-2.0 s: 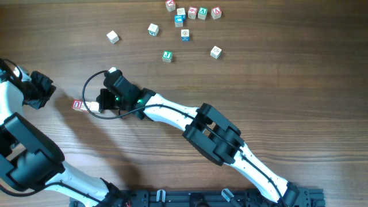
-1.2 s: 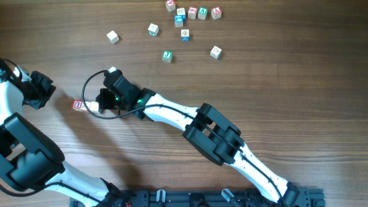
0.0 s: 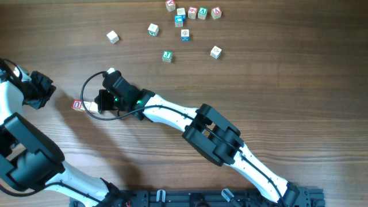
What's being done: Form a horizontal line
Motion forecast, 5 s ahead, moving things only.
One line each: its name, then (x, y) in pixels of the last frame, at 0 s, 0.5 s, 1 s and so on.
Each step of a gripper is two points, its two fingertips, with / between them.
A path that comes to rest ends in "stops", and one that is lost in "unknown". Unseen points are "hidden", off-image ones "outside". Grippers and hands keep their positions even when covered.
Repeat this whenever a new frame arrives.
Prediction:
right gripper: (100, 105)/(100, 109) (100, 105)/(100, 109) (100, 105)/(100, 109) (100, 105)/(100, 109) (101, 106)/(100, 109) (101, 106)/(101, 109) (110, 102)/(109, 105) (103, 108)/(102, 111) (101, 108)/(101, 112) stops

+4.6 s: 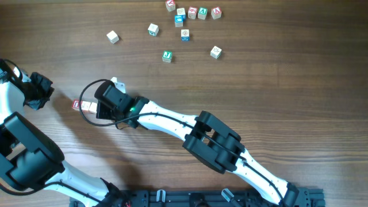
left gripper: (54, 89)/(53, 91) (54, 89)/(53, 91) (54, 89)/(53, 91) (67, 98)/(66, 101) (70, 100)/(68, 103) (71, 101)/(70, 104) (74, 99)/(72, 102) stops

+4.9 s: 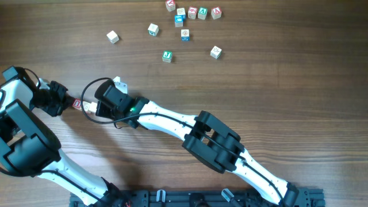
left gripper: (74, 99)/(72, 103) (74, 99)/(72, 103) (74, 101)/(72, 104) (74, 103)/(72, 107) (74, 105)/(72, 108) (73, 103)/(72, 107) (70, 100)/(69, 103) (66, 97)/(65, 99) (66, 96)/(65, 99) (66, 96)/(65, 99) (72, 89)/(71, 92)
right gripper: (98, 108)/(97, 111) (98, 108)/(97, 111) (99, 108)/(98, 111) (100, 107)/(98, 110) (100, 106)/(99, 109) (103, 107)/(102, 110) (110, 97)/(108, 100) (110, 82)/(109, 86) (104, 86)/(103, 90) (100, 94)/(100, 98) (118, 95)/(119, 98)

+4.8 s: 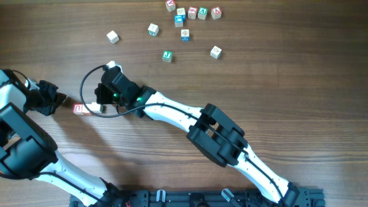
left gripper: (67, 95)/(66, 98) (80, 79)/(79, 83) (90, 70)/(89, 73) (90, 85)/(87, 86) (91, 91)/(89, 92) (92, 94)/(89, 95) (93, 97)/(90, 98) (93, 99)/(90, 100) stops
right gripper: (98, 98)/(98, 102) (148, 92)/(149, 93) (188, 89)/(191, 89) (193, 98)/(195, 98) stops

